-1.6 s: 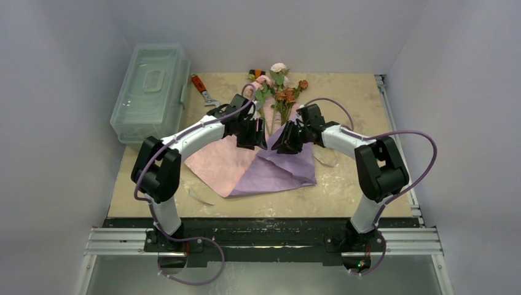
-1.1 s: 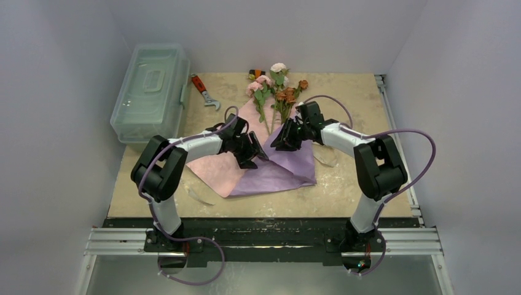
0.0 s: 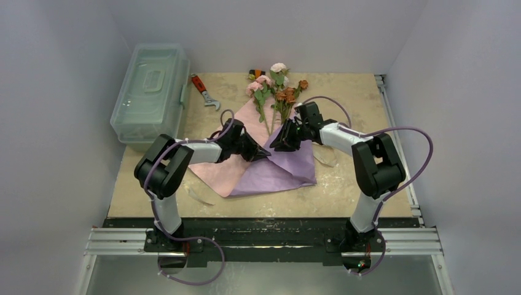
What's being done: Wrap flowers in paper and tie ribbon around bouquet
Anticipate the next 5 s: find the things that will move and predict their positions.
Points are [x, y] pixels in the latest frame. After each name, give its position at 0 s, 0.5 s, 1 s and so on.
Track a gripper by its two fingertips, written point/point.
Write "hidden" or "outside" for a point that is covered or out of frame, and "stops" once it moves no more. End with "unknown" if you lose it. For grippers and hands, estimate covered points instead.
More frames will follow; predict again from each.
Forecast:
robot's left gripper: [269, 154]/[269, 154] [268, 148]/[268, 148] [265, 152]/[265, 152] [255, 153]/[262, 149] [269, 148]/[274, 149] [289, 179]/[292, 181] [288, 180]/[291, 182] [288, 180]/[290, 182] [288, 181]/[290, 182] [286, 181]/[288, 182] [283, 182]/[285, 183]
robot's right gripper: [271, 146]/[275, 149] [290, 139]/[294, 142] [298, 177]/[300, 178] [298, 180]/[299, 181] [298, 180]/[300, 181] [298, 180]/[299, 180] [298, 166]/[299, 167] [306, 152]/[307, 152] [300, 134]/[302, 135] [298, 118]/[299, 119] [298, 105]/[299, 107]

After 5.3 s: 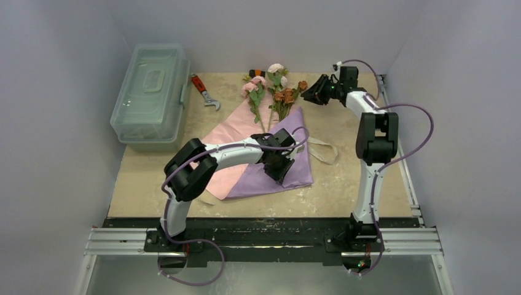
robot's left gripper: [280, 182]/[282, 183] [269, 169]/[276, 172] [221, 176]/[236, 174] [187, 177]/[206, 164] [185, 179]/[198, 165] [191, 170]/[199, 161] [197, 168]/[198, 167] [197, 165]/[197, 165] [197, 164]/[197, 164] [211, 147]/[211, 147] [216, 141]/[216, 141]
robot's right gripper: [302, 95]/[304, 98] [283, 139]/[286, 141] [274, 160]/[277, 161] [273, 163]/[275, 164] [275, 166]/[277, 167] [275, 168]/[278, 168] [270, 172]/[272, 172] [246, 193]/[246, 192] [241, 194]/[242, 194] [241, 194]/[241, 194] [244, 166]/[244, 166]

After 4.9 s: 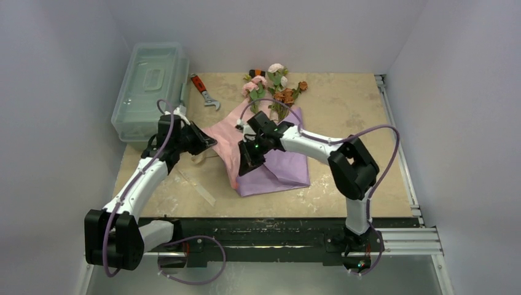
pink and purple wrapping paper: [263, 149] [263, 148] [263, 148] [267, 147] [268, 147] [267, 147] [267, 147] [269, 146] [271, 146] [275, 146] [279, 146]
robot's left gripper: [216, 142]/[216, 141] [217, 143]/[217, 143] [222, 136]/[222, 136] [236, 132]/[236, 132] [244, 126]/[245, 126] [248, 126]/[248, 126] [257, 117]/[257, 117] [259, 121]/[259, 121] [278, 126]/[278, 126] [289, 127]/[289, 127] [291, 125]/[291, 125]
robot's right gripper: [241, 174]/[241, 174] [243, 153]/[243, 153] [233, 149]/[233, 150] [249, 132]/[250, 133] [246, 180]/[246, 180] [241, 186]/[241, 186] [253, 164]/[253, 164] [276, 162]/[276, 162] [276, 166]/[277, 166] [298, 148]/[309, 151] [288, 150]/[297, 154]

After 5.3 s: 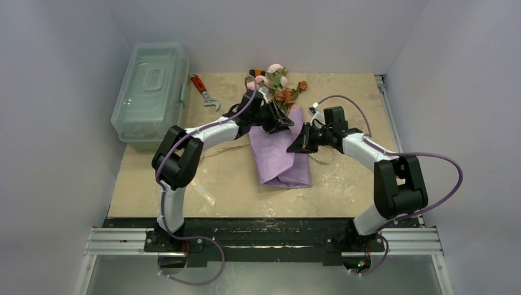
robot's left gripper: [290, 127]/[293, 123] [269, 125]/[277, 124] [269, 156]/[276, 156] [257, 148]/[270, 152] [251, 139]/[260, 140] [247, 135]/[260, 138] stops
robot's right gripper: [288, 151]/[288, 151] [294, 154]/[294, 154] [295, 159]/[295, 159] [294, 159]/[294, 159] [292, 156]/[292, 156] [287, 153]/[293, 155] [276, 138]/[287, 140] [265, 169]/[268, 170] [270, 187]/[271, 187] [268, 176]/[268, 176] [267, 186]/[267, 186]

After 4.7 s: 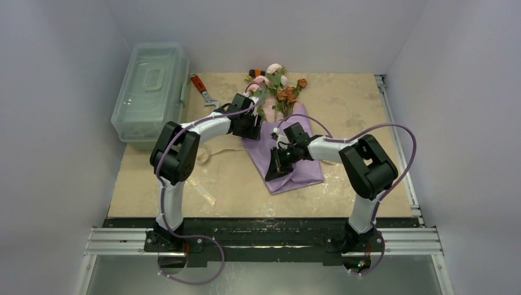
robot's left gripper: [248, 136]/[260, 138] [246, 134]/[257, 137] [230, 125]/[242, 126] [241, 127]/[251, 128] [259, 156]/[266, 158] [259, 158]/[266, 160] [256, 156]/[265, 159] [273, 151]/[282, 155] [292, 173]/[300, 178] [285, 184]/[292, 189] [284, 183]/[290, 188]
robot's right gripper: [266, 180]/[266, 180] [267, 189]/[267, 190] [268, 194]/[268, 194] [267, 186]/[268, 186] [283, 180]/[283, 180] [284, 189]/[284, 189] [286, 175]/[287, 175] [308, 144]/[329, 150] [318, 132]/[336, 143] [315, 133]/[328, 146] [321, 140]/[326, 145]

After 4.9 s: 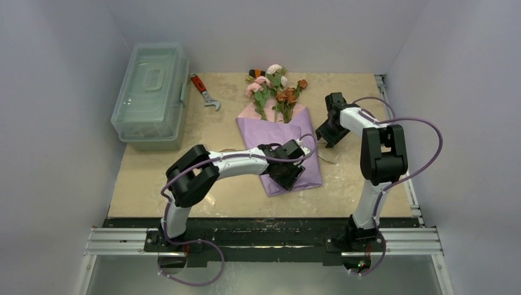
cream ribbon: [254, 156] [256, 155] [262, 152] [280, 145] [298, 138] [315, 132] [317, 126] [293, 119] [262, 124] [247, 134] [243, 138]
robot's left gripper: [284, 183]/[291, 188] [282, 183]/[288, 188] [279, 183]/[285, 188] [277, 185]/[282, 191] [274, 186]/[279, 191] [274, 186]/[279, 192] [274, 186]/[278, 192] [272, 187]/[277, 192] [272, 187]/[276, 192] [271, 186]/[276, 192] [261, 187]/[270, 198]
robot's right gripper: [320, 139]/[327, 146] [328, 136]/[328, 136] [342, 115]/[342, 115] [358, 101]/[358, 101] [387, 87]/[387, 87] [413, 68]/[413, 68] [425, 40]/[425, 40] [302, 39]/[302, 39] [212, 81]/[212, 81] [205, 116]/[205, 116] [200, 117]/[209, 118]

